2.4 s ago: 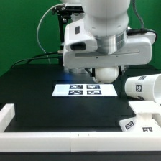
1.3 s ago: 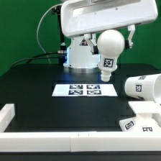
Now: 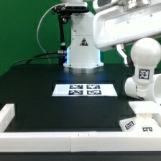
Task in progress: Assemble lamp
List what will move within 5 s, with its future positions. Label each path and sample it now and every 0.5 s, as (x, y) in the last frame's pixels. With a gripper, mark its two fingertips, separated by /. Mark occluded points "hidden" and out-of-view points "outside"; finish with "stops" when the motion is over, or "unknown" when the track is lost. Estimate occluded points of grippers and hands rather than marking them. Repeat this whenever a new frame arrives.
white lamp bulb: (145, 65) (146, 71) (148, 77) (147, 83) (147, 84) (148, 83) (146, 83) (144, 83) (142, 82) (142, 82) (143, 82)
gripper: (134, 64)/outside (136, 72)/outside (136, 77)/outside (136, 82)/outside (133, 83)/outside (132, 83)/outside (135, 84)/outside (126, 82)/outside (126, 81)/(160, 78) (130, 81)/(158, 78) (135, 79)/(158, 81)

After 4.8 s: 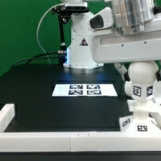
white lamp bulb: (143, 82) (144, 83) (146, 82) (147, 82) (146, 81) (142, 82) (143, 83) (148, 84) stops
white lamp base: (141, 119) (142, 119) (142, 119) (142, 119) (142, 119) (142, 119) (143, 119) (145, 122) stops
gripper: (131, 80)/(158, 80) (139, 78)/(156, 82) (140, 78)/(154, 82) (129, 72)/(160, 73) (127, 74)/outside (127, 76)/(156, 74) (130, 75)/(158, 75) (142, 75)/(158, 79) (137, 76)/outside (133, 79)/outside (134, 77)/outside

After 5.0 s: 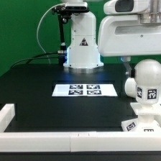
white lamp bulb: (149, 84) (148, 84) (148, 85) (149, 85) (149, 85) (148, 85) (147, 85) (149, 85) (153, 85) (149, 86) (149, 86)
gripper: (134, 77)/outside (135, 76)/outside (139, 75)/(159, 80) (135, 75)/outside (132, 77)/outside (132, 81)/outside (133, 80)/outside (135, 77)/(159, 82) (142, 78)/outside (135, 77)/outside (133, 79)/outside

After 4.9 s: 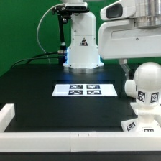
white lamp bulb: (149, 86) (149, 86) (147, 87) (147, 87) (147, 87) (147, 87) (144, 87) (134, 86) (131, 85) stops
white lamp base: (145, 122) (145, 122) (145, 122) (145, 122) (145, 122) (145, 122) (142, 122) (134, 122) (130, 120) (129, 119) (129, 119)
gripper: (135, 79)/outside (131, 84)/outside (133, 82)/outside (137, 80)/(160, 85) (138, 80)/(160, 85) (134, 80)/outside (132, 83)/outside (126, 84)/(153, 81) (139, 83)/(140, 83) (141, 74)/(141, 74) (131, 74)/(147, 72)

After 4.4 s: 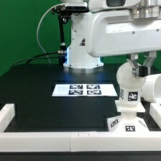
white lamp bulb: (131, 86) (131, 85) (130, 85) (130, 85) (131, 85) (134, 86) (138, 87) (139, 88) (139, 88) (139, 88) (142, 87)
white lamp base: (129, 119) (129, 119) (129, 119) (129, 119) (129, 120) (133, 121) (136, 122) (138, 122) (137, 122) (138, 122) (144, 122)
gripper: (141, 75)/(142, 75) (131, 74)/(147, 72) (117, 75)/(151, 72) (115, 80)/(148, 77) (118, 80)/(145, 78) (123, 80)/(150, 81) (127, 80)/(149, 81) (124, 82)/(159, 80) (123, 81)/(155, 78) (125, 81)/(153, 79) (129, 79)/(157, 80)

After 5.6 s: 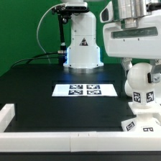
white lamp bulb: (143, 87) (146, 89) (146, 89) (146, 89) (147, 89) (146, 88) (147, 89) stops
gripper: (133, 78)/(152, 81) (128, 81)/outside (130, 82)/outside (135, 84)/(160, 80) (135, 82)/outside (136, 81)/(159, 84) (136, 81)/outside (133, 81)/outside (135, 83)/outside (137, 83)/outside (133, 82)/outside

